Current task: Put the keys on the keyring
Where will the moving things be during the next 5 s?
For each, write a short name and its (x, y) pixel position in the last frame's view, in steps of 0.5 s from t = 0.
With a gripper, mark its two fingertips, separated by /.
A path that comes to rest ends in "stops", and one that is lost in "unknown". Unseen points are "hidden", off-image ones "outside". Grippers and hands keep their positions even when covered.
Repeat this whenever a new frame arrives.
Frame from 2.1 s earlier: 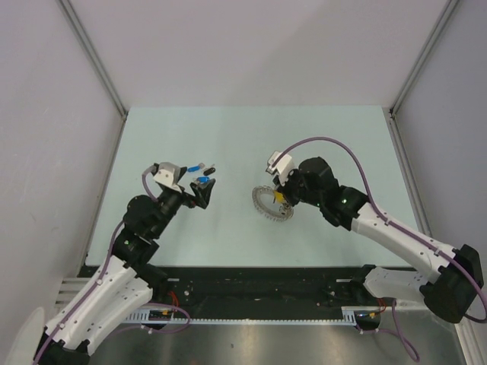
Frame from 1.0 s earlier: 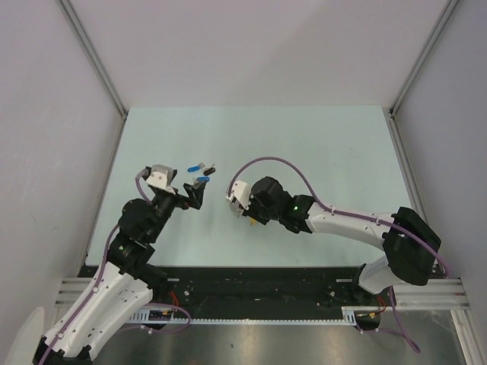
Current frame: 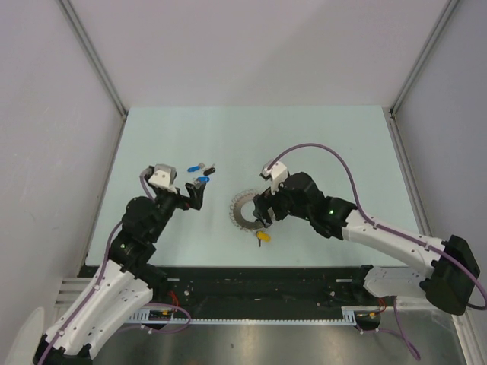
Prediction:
robot's left gripper: (177, 173)/(204, 181) (178, 179)/(205, 185) (182, 183)/(208, 189) (182, 184)/(208, 190) (184, 184)/(210, 191) (185, 183)/(210, 191) (185, 183)/(210, 191) (185, 183)/(211, 191) (186, 183)/(211, 192) (200, 179)/(222, 194) (225, 171)/(238, 195)
robot's right gripper: (254, 213)/(272, 196) (260, 216)/(277, 206) (271, 210)/(279, 207) (259, 227)/(265, 223) (264, 218)/(269, 213) (268, 226)/(271, 221) (266, 227)/(269, 221) (261, 229)/(264, 223) (263, 225)/(263, 225) (261, 214)/(261, 214) (260, 189)/(260, 189)

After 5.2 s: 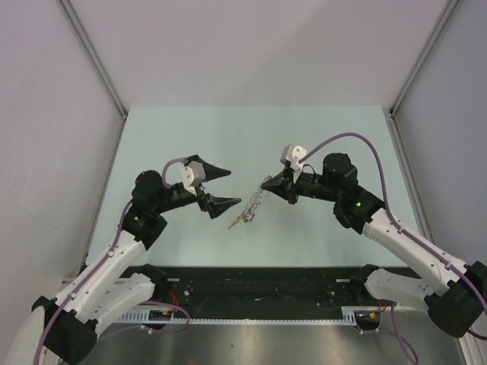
metal keyring disc with attached keys: (256, 200) (255, 208) (262, 205) (260, 206) (257, 208) (255, 212) stops
robot's left gripper: (231, 173)/(240, 198) (247, 184)/(248, 197) (255, 194)/(256, 200) (257, 197)/(257, 198) (256, 198)/(256, 198) (251, 204)/(251, 204) (251, 199)/(251, 199) (249, 195)/(249, 195) (248, 195)/(248, 195) stops
robot's right gripper: (262, 185)/(262, 185) (260, 191)/(260, 191) (258, 193)/(258, 193) (256, 194)/(256, 194) (256, 200)/(257, 187) (268, 194)/(273, 177) (252, 211)/(254, 200) (251, 218)/(251, 213) (256, 199)/(258, 191) (249, 198)/(251, 194) (252, 199)/(252, 199)

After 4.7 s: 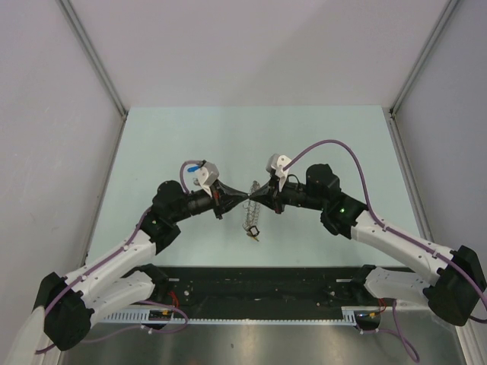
metal keyring disc with attached keys: (253, 207) (253, 213) (254, 219) (257, 222) (257, 224) (255, 226) (252, 226) (255, 229) (256, 232) stops
robot's left gripper: (248, 195)/(248, 195) (245, 191)/(248, 200) (252, 202)/(252, 212) (254, 208)/(254, 216) (254, 213)/(254, 216) (252, 213)/(252, 218) (253, 214)/(253, 217) (255, 218)/(255, 222) (256, 223)/(256, 223) (254, 223)/(254, 226) (253, 217)/(252, 227)
robot's right gripper: (249, 196)/(249, 196) (255, 204)/(255, 204) (255, 210)/(255, 210) (253, 212)/(253, 212) (253, 214)/(253, 214) (253, 217)/(253, 217) (253, 216)/(253, 216) (254, 219)/(254, 219) (254, 221)/(254, 221) stops

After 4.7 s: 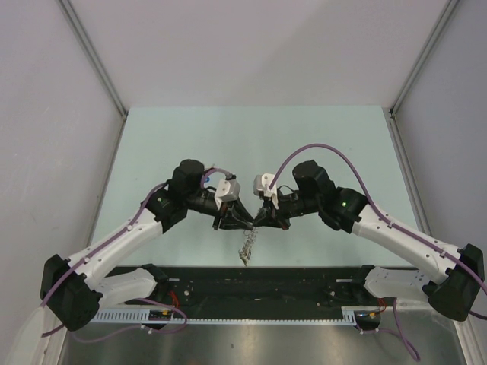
metal keyring disc with attached keys: (253, 234) (253, 232) (254, 231) (256, 231) (254, 227) (251, 223) (251, 221) (255, 231) (256, 237) stops
robot's left gripper: (254, 222)/(253, 228) (253, 219)/(252, 224) (253, 220)/(252, 222) (254, 220)/(254, 220) (253, 214)/(253, 214) (251, 210)/(251, 210) (251, 208)/(251, 208) (251, 209)/(252, 211) (242, 196)/(247, 204) (206, 191)/(228, 196) (191, 199)/(215, 199)
robot's right gripper: (253, 223)/(253, 223) (253, 223)/(253, 223) (253, 222)/(253, 222) (255, 220)/(256, 216) (256, 216)/(257, 212) (255, 214)/(255, 211) (254, 211)/(254, 211) (253, 211)/(253, 211) (256, 212)/(257, 211) (257, 216)/(273, 209) (260, 222)/(279, 215)

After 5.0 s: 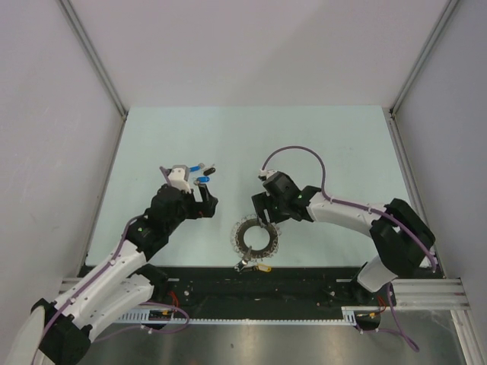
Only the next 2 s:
metal keyring disc with attached keys: (256, 237) (266, 216) (276, 198) (279, 195) (279, 195)
robot's left gripper: (191, 199)/(215, 199) (183, 193)/(208, 193) (177, 192)/(202, 190) (149, 184)/(177, 177) (132, 179)/(160, 170)
robot's right gripper: (260, 222)/(279, 215) (268, 216)/(276, 213) (291, 192)/(301, 192) (335, 155)/(360, 164) (357, 163)/(384, 174)

